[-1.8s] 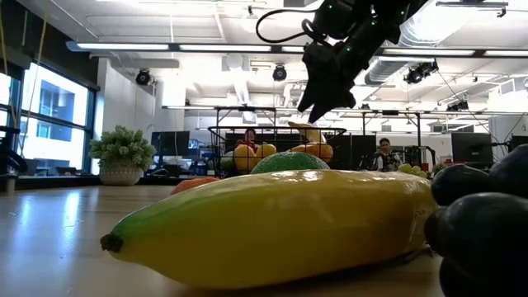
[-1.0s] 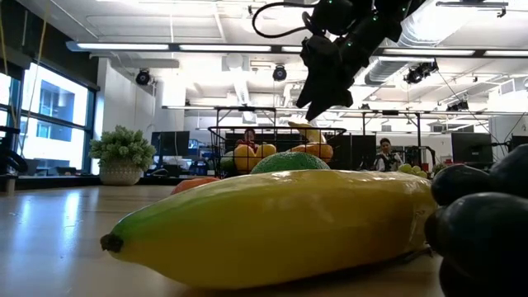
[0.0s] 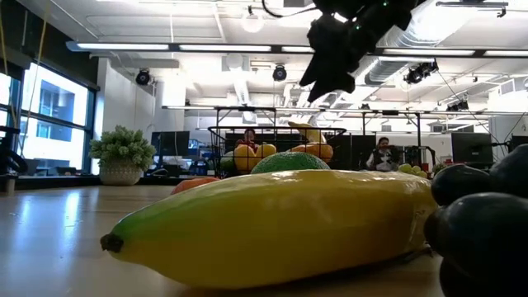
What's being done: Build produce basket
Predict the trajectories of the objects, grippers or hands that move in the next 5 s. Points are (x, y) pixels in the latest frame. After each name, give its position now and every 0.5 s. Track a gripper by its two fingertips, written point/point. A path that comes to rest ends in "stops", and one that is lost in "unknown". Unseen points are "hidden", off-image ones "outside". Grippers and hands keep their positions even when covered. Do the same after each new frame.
red chili pepper: hidden (51, 132) (200, 115) (235, 107) (232, 120) (232, 136) (226, 149) stops
robot's left gripper: outside (70, 138)/(84, 136) (202, 118)/(209, 116) (238, 102)/(243, 99) (235, 112)/(240, 110) (234, 129)/(242, 126) (228, 128)/(240, 125) (235, 105)/(244, 103) (220, 101)/(226, 98) (203, 102)/(208, 99) (209, 101)/(215, 99)
robot's right gripper: (301, 87)/(307, 101) (305, 70)/(311, 86) (306, 72)/(312, 88) (302, 73)/(313, 89) (302, 78)/(317, 91) (302, 77)/(318, 91) (302, 77)/(319, 91) (314, 89)/(334, 103) (336, 104)/(360, 114) (377, 124)/(402, 126) (391, 144)/(415, 143)

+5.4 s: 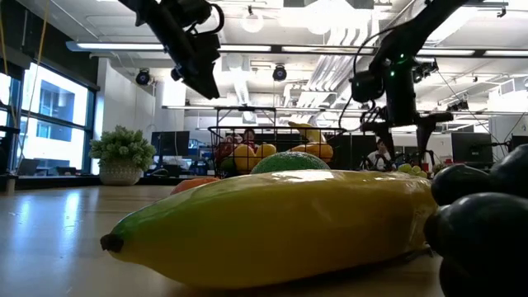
green grape bunch: (411, 176) (411, 176) (411, 176) (401, 153) (365, 102) (314, 88) (284, 115) (276, 123) (273, 124) (270, 128) (265, 136)
robot's right gripper: (394, 163)/(418, 161) (398, 189)/(423, 185) (408, 192)/(418, 190) (402, 164)/(403, 164) (365, 105)/(366, 105) (307, 77)/(308, 78) (272, 114)/(273, 115) (267, 119)/(270, 119) (259, 111)/(268, 113) (269, 103)/(280, 109) (266, 114)/(275, 117)

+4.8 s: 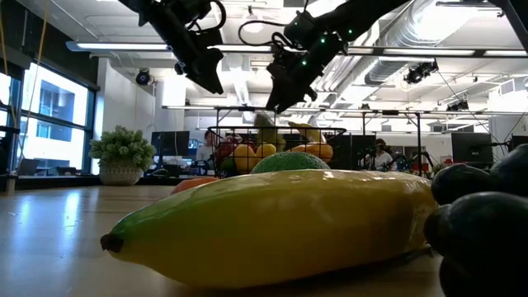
green grape bunch: (268, 133) (260, 141) stops
robot's left gripper: (216, 92)/(221, 93) (216, 92)/(222, 92) (217, 96)/(222, 95) (226, 89)/(231, 85) (225, 76)/(234, 61) (200, 35)/(200, 3) (195, 66)/(182, 30) (235, 118)/(227, 89) (222, 166)/(203, 144) (219, 192)/(199, 176) (213, 232)/(187, 229)
robot's right gripper: (267, 110)/(276, 113) (268, 107)/(279, 112) (280, 86)/(293, 94) (300, 81)/(314, 90) (311, 74)/(325, 83) (323, 73)/(336, 81) (332, 70)/(345, 77) (333, 71)/(346, 78) (334, 72)/(347, 78) (336, 72)/(349, 79) (340, 74)/(352, 80)

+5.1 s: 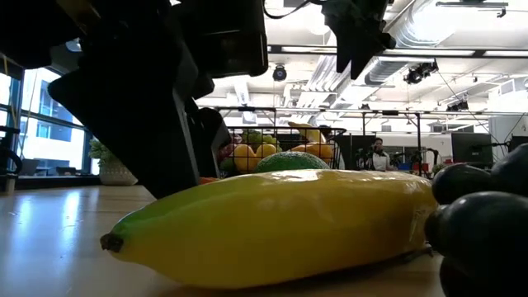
small orange tangerine: (200, 201) (190, 195) (234, 114) (246, 104) (252, 107) (252, 123) (267, 143) (279, 153) stops
robot's left gripper: (215, 231)/(191, 230) (196, 208)/(188, 208) (235, 124)/(235, 120) (249, 105)/(252, 103) (249, 108)/(252, 107) (251, 127)/(255, 126) (249, 127)/(255, 126) (248, 106)/(255, 104) (244, 99)/(251, 94) (240, 103)/(247, 99) (239, 103)/(246, 100)
robot's right gripper: (340, 74)/(352, 80) (340, 74)/(352, 80) (342, 75)/(355, 80) (340, 76)/(355, 80) (339, 75)/(357, 81) (363, 92)/(387, 96) (417, 96)/(453, 97) (523, 75)/outside outside outside outside

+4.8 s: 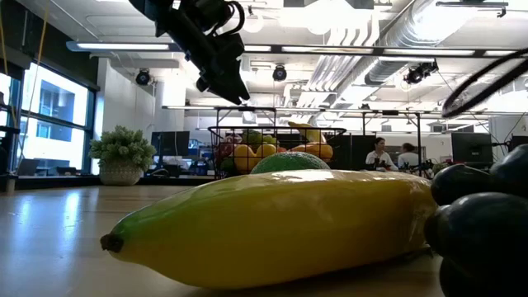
red grape bunch: hidden hidden hidden hidden (423, 84) (321, 74) (301, 73) (283, 83) (278, 129) (279, 139) (281, 143)
robot's left gripper: (240, 103)/(247, 99) (239, 104)/(246, 100) (237, 106)/(243, 102) (217, 116)/(221, 113) (207, 104)/(212, 100) (203, 102)/(209, 101) stops
robot's right gripper: outside outside outside outside (421, 74)/(421, 75) (322, 67)/(323, 67) (307, 74)/(307, 73) (291, 82)/(291, 81) (284, 125)/(284, 124) (283, 132)/(282, 126) (289, 132)/(289, 126)

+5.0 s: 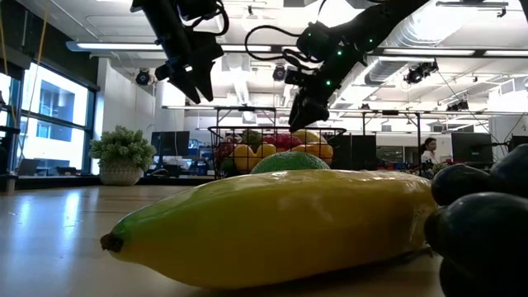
robot's left gripper: (199, 102)/(211, 101) (205, 102)/(215, 98) (215, 90)/(219, 83) (225, 61)/(221, 46) (226, 38)/(236, 5) (224, 68)/(238, 37) (166, 97)/(171, 79) (112, 102)/(109, 92) (101, 97)/(99, 87) stops
robot's right gripper: (289, 132)/(289, 126) (293, 114)/(295, 112) (299, 78)/(306, 82) (307, 40)/(319, 49) (329, 23)/(343, 33) (341, 23)/(357, 32) outside/(372, 16) (400, 7)/(397, 34) outside/(391, 32) (365, 9)/(387, 58) (373, 109)/(414, 142)

